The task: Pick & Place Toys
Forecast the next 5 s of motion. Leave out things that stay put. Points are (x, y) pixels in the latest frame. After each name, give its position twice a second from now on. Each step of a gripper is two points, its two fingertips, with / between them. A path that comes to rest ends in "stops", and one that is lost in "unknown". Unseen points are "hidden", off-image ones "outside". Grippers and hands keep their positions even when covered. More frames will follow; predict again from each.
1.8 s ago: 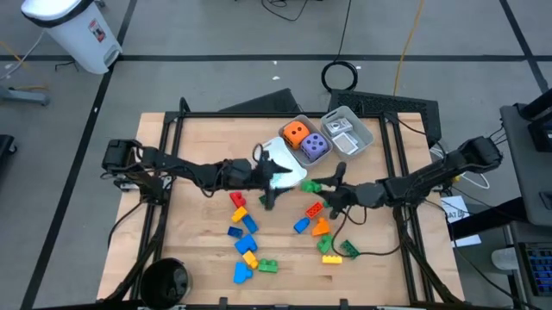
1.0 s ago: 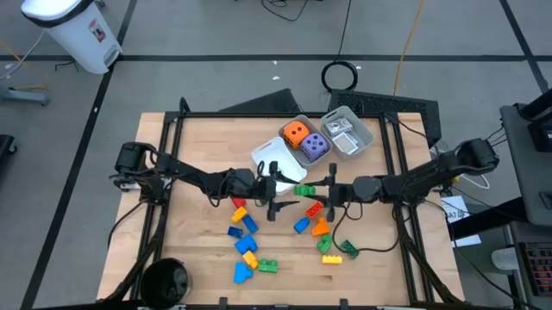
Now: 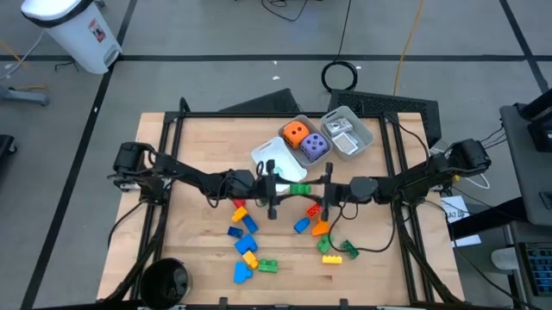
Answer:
light green notched block: (299, 189) (283, 162) (267, 160) stops
dark green brick: (349, 250) (349, 250) (349, 250) (349, 250) (348, 249) (339, 226) (338, 216) (338, 217) (333, 216) (320, 191) (308, 181)
robot's left gripper: (298, 182)/(299, 190) (280, 158)/(283, 164) (263, 155)/(270, 163) (265, 154)/(273, 164) (265, 154)/(274, 164) (265, 155)/(274, 165) (265, 155)/(274, 165) (266, 155)/(274, 165) (266, 155)/(274, 164) (283, 162)/(289, 172) (293, 173)/(296, 185)
robot's right gripper: (299, 193)/(300, 186) (315, 186)/(319, 173) (329, 206)/(329, 193) (342, 244)/(338, 231) (355, 263)/(352, 252) (344, 236)/(342, 227) (339, 224)/(339, 212) (341, 224)/(342, 211) (338, 222)/(338, 216) (320, 193)/(321, 186) (311, 185)/(312, 179)

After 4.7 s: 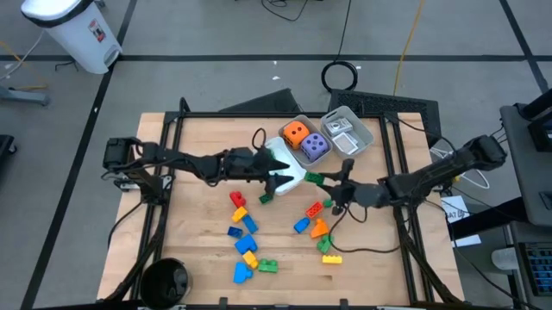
dark green brick: (314, 178) (304, 183) (303, 183) (303, 183) (301, 182) (284, 167) (273, 160) (279, 164) stops
robot's left gripper: (290, 167)/(294, 178) (293, 174)/(296, 186) (292, 174)/(295, 186) (302, 175)/(307, 187) (300, 176)/(302, 180) (284, 162)/(286, 165) (271, 153)/(277, 159) (269, 151)/(281, 162) (270, 151)/(281, 161) (270, 151)/(281, 161) (282, 157)/(289, 170)
robot's right gripper: (318, 182)/(319, 176) (308, 186)/(309, 180) (306, 186)/(307, 180) (306, 186)/(308, 180) (308, 188)/(310, 179) (320, 188)/(322, 179) (322, 196)/(324, 186) (327, 210)/(327, 195) (327, 209)/(327, 198) (324, 204)/(323, 202) (317, 199)/(317, 196)

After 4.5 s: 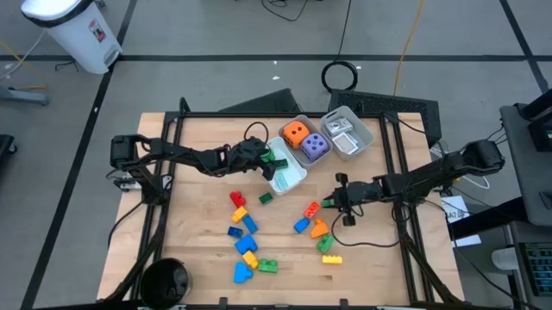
small green block: (326, 203) (322, 203) (317, 203) (313, 202) (313, 203) (312, 204) (311, 204) hidden hidden hidden hidden
robot's left gripper: (270, 151)/(281, 161) (282, 157)/(289, 170) (296, 187)/(295, 208) (310, 197)/(307, 216) (320, 197)/(317, 217) (319, 201)/(317, 215) (317, 196)/(318, 207) (298, 170)/(300, 179) (274, 162)/(279, 172) (280, 161)/(285, 171) (281, 161)/(286, 171)
robot's right gripper: (324, 204)/(323, 202) (317, 199)/(317, 196) (316, 201)/(316, 198) (313, 203)/(313, 200) (311, 207)/(310, 204) (311, 208)/(310, 205) (315, 206)/(313, 200) (328, 206)/(325, 198) (325, 207)/(323, 199) (319, 210)/(316, 202) (332, 253)/(322, 238)

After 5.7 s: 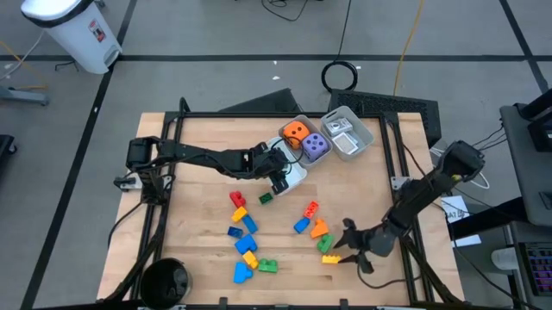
long yellow brick: (332, 259) (329, 262) (328, 248) (326, 233) (321, 207) (317, 193) (313, 194) (310, 195) (304, 187) (288, 166) (277, 159)
robot's left gripper: (281, 161)/(286, 171) (281, 161)/(287, 171) (281, 161)/(287, 171) (290, 160)/(295, 170) (298, 161)/(301, 171) (294, 170)/(292, 180) (305, 185)/(305, 201) (308, 186)/(307, 200) (304, 183)/(304, 189) (283, 160)/(284, 165) (274, 149)/(282, 163)
robot's right gripper: (338, 263)/(334, 251) (335, 269)/(331, 259) (333, 263)/(332, 260) (330, 236)/(329, 232) (326, 203)/(326, 200) (322, 191)/(322, 187) (318, 196)/(318, 192) (312, 199)/(312, 196) (312, 196)/(312, 190) (317, 203)/(316, 191) (318, 205)/(317, 192)

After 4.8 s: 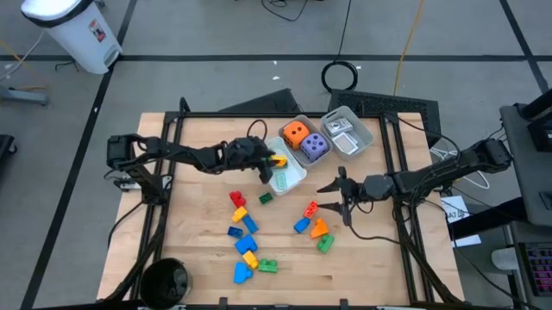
orange block: (319, 228) (319, 228) (322, 221) (325, 214) (329, 207) stops
light green notched block: (325, 244) (325, 244) (325, 249) (325, 255) (324, 260) (327, 264) (325, 263) (325, 263) (328, 266) (331, 269) (322, 261)
robot's right gripper: (317, 204)/(317, 192) (324, 228)/(319, 214) (329, 248)/(324, 235) (327, 244)/(324, 233) (328, 250)/(324, 239) (339, 264)/(334, 253) (333, 267)/(328, 253) (330, 266)/(324, 254) (325, 257)/(324, 257) (329, 262)/(327, 259) (339, 277)/(337, 273)

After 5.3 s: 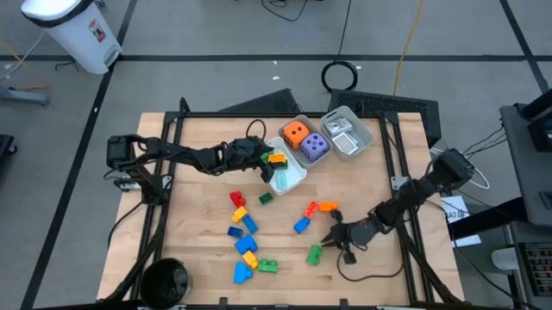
orange block: (329, 207) (329, 207) (329, 207) (329, 207) (329, 208) (325, 204) (322, 200) (320, 198) stops
light green notched block: (315, 255) (313, 254) (313, 254) (309, 241) (305, 227) stops
small blue block: (302, 225) (302, 225) (302, 225) (299, 218) (296, 211) stops
robot's left gripper: (274, 149)/(283, 163) (275, 149)/(283, 162) (276, 148)/(284, 162) (276, 149)/(284, 163) (276, 150)/(284, 163) (276, 149)/(284, 163) (281, 153)/(288, 166) (300, 177)/(300, 197) (317, 186)/(317, 206) (317, 191)/(317, 201) (317, 190)/(317, 201)
robot's right gripper: (322, 247)/(321, 245) (320, 255)/(315, 241) (314, 250)/(306, 235) (305, 220)/(304, 206) (328, 217)/(328, 203) (332, 213)/(333, 203) (319, 210)/(319, 204) (313, 195)/(313, 190) (313, 198)/(313, 192) stops

